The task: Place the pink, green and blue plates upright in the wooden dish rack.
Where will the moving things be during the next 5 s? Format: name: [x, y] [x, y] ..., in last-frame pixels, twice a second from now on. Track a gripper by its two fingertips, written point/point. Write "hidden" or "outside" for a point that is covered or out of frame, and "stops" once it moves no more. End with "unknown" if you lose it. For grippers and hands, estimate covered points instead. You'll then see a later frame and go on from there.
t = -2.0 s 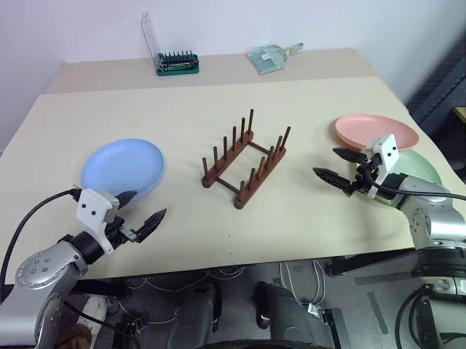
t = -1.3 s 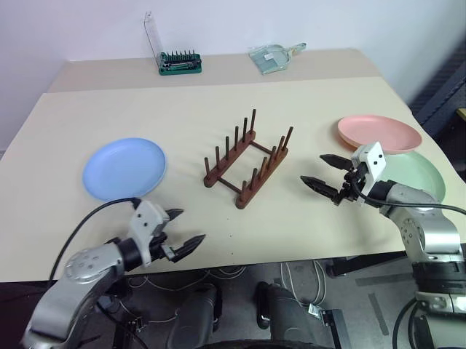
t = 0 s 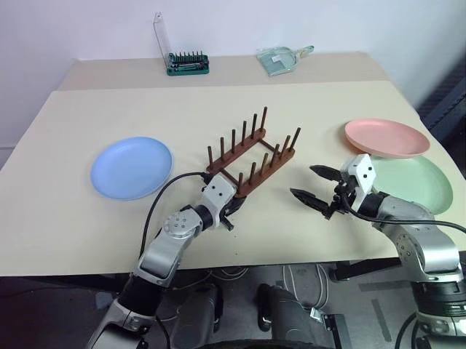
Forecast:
wooden dish rack: [253, 156] [263, 177] [258, 177] [264, 177] [263, 165] [263, 164] [263, 163] [263, 162] [261, 161] stops
pink plate: [387, 138] [389, 138] [383, 136] [391, 139] [384, 138] [384, 138] [385, 137] [386, 134] [378, 122] [341, 79] [322, 97]
green plate: [409, 184] [411, 185] [405, 181] [413, 185] [406, 182] [406, 182] [406, 181] [406, 181] [403, 179] [403, 177] [401, 176]
left gripper: [237, 188]/[248, 195] [229, 204]/[236, 216] [208, 201]/[218, 226] [230, 217]/[234, 224] [225, 195]/[229, 201] [225, 202]/[230, 208] [230, 212]/[233, 219] [233, 204]/[238, 211] [235, 197]/[239, 204] [229, 191]/[233, 198] [226, 190]/[230, 196]
right gripper: [309, 167]/[289, 189] [325, 181]/[305, 203] [326, 188]/[310, 207] [305, 198]/[303, 201] [294, 193]/[292, 196] [315, 176]/[306, 190] [349, 151]/[331, 177] [352, 144]/[343, 159] [352, 126]/[348, 133] [344, 68]/[340, 70] [339, 74]/[334, 75]

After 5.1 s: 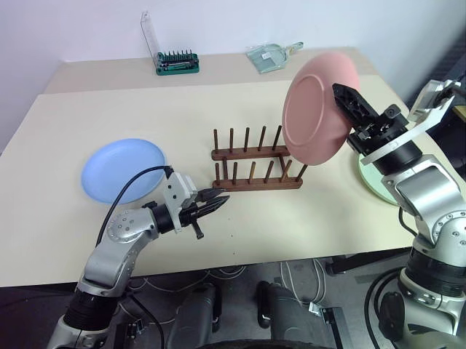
pink plate: [320, 108] [307, 137] [306, 137] [307, 138] [308, 138] [305, 137] stops
green plate: [400, 175] [403, 175] [405, 177] [409, 178] [421, 151] [388, 59] [297, 66] [272, 113] [268, 130] [268, 137] [268, 137]
left gripper: [226, 190]/[230, 196] [227, 189]/[232, 196] [230, 191]/[235, 198] [234, 195]/[238, 202] [233, 195]/[237, 202] [233, 196]/[237, 203] [230, 198]/[235, 205] [227, 197]/[232, 205] [228, 195]/[233, 202] [207, 192]/[210, 200] [153, 189]/[153, 198]
right gripper: [338, 84]/[333, 84] [324, 100]/[318, 100] [374, 91]/[359, 94] [394, 177]/[372, 189] [394, 158]/[388, 163] [379, 60]/[371, 61] [311, 54]/[304, 55] [280, 99]/[272, 99] [273, 95]/[263, 95] [271, 93]/[254, 99] [253, 99]/[238, 123]

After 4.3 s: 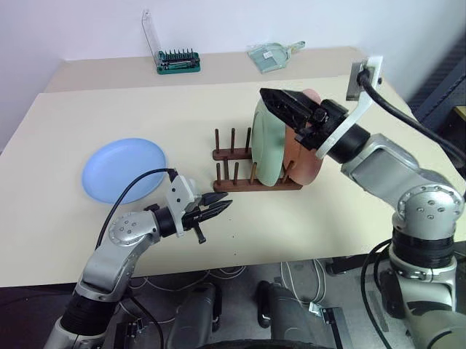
pink plate: [303, 137] [303, 137] [303, 137] [304, 137] [306, 137] [309, 137] [304, 137] [299, 136] [294, 135] stops
green plate: [268, 137] [268, 137] [268, 137] [269, 137] [271, 138] [272, 138] [268, 138] [263, 137] [258, 137] stops
blue plate: [124, 170] [123, 170] [123, 170] [133, 159] [179, 109] [226, 58] [212, 54] [194, 48] [191, 69] [198, 95] [207, 102]
left gripper: [229, 193]/[233, 201] [175, 190]/[176, 199] [121, 187]/[119, 197] [95, 171]/[91, 178] [132, 101]/[126, 107] [170, 31]/[160, 35] [109, 42]/[119, 38] [32, 55]/[67, 43] [124, 151]/[152, 159] [156, 175]/[181, 190] [159, 175]/[184, 190]
right gripper: [278, 90]/[260, 89] [261, 97]/[245, 113] [243, 103]/[229, 137] [230, 107]/[219, 151] [221, 102]/[214, 146] [212, 96]/[209, 140] [202, 96]/[197, 118] [191, 89]/[182, 99] [189, 80]/[181, 83] [193, 87]/[187, 88] [203, 86]/[197, 86]

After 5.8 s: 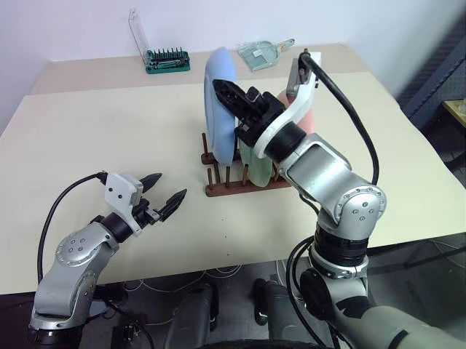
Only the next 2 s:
blue plate: [220, 107] [217, 115] [217, 132] [217, 143] [225, 142]
right gripper: [219, 80]/[213, 81] [216, 86]/[210, 87] [215, 90]/[208, 91] [212, 70]/[203, 72] [349, 59]/[322, 75]

